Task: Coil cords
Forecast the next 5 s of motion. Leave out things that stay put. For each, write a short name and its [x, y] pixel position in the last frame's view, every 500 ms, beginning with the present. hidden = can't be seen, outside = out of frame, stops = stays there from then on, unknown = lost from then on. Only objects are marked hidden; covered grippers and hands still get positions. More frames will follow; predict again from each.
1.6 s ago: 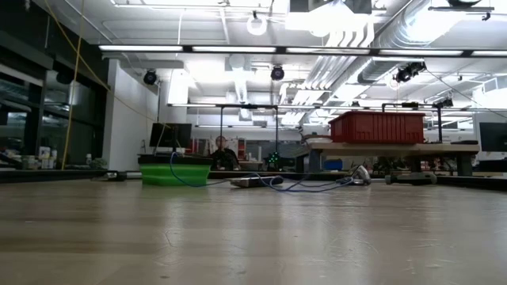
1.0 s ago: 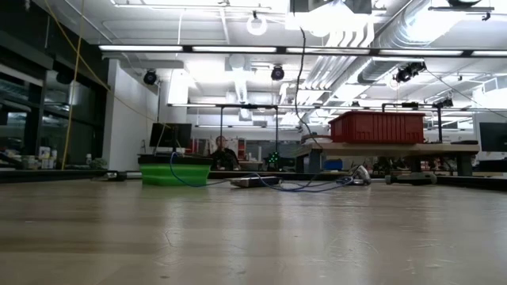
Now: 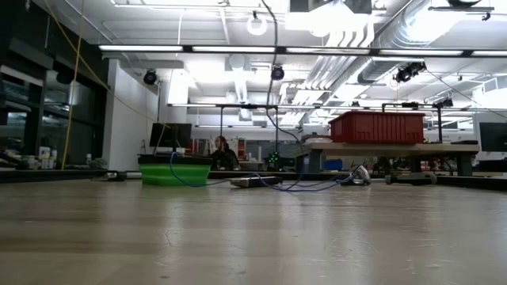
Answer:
blue cord: [295, 157] [291, 160] [287, 163] [278, 165] [265, 163] [263, 160] [268, 158] [276, 158] [276, 152] [277, 149] [278, 148]

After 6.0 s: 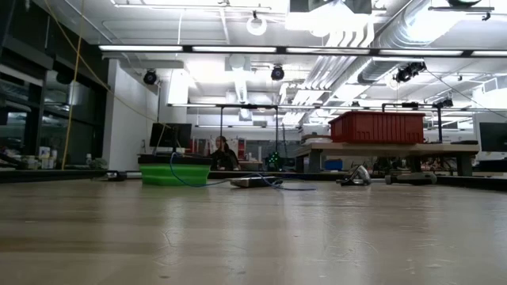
blue cord: [281, 154] [282, 157] [283, 159] [287, 155] [293, 140] [293, 131] [295, 132] [297, 133] [300, 137] stops

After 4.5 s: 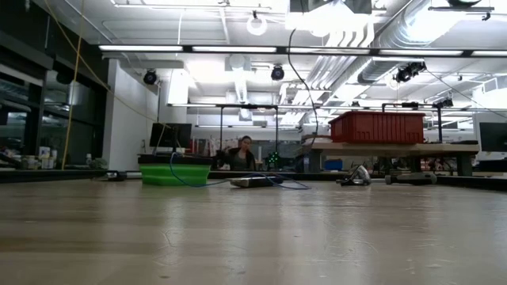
blue cord: [303, 141] [303, 139] [297, 137] [298, 137] [284, 141] [261, 140] [253, 135] stops

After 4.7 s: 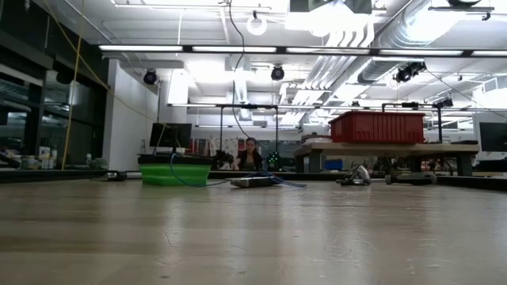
blue cord: [247, 135] [250, 133] [261, 133] [273, 133] [276, 132] [274, 130] [237, 135] [242, 156] [223, 174] [234, 152] [236, 146]

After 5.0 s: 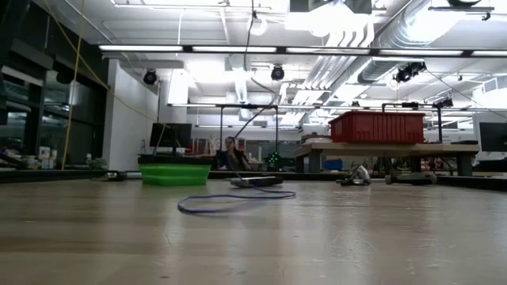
blue cord: [236, 146] [231, 146] [227, 145] [222, 144] [214, 135] [198, 150] [201, 159] [206, 160] [200, 157] [198, 157] [208, 153]

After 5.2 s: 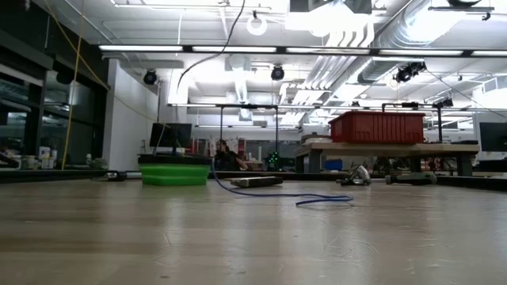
blue cord: [212, 150] [230, 136] [225, 139] [222, 135] [230, 134] [237, 133] [241, 132] [248, 130] [259, 127] [271, 124] [263, 115]

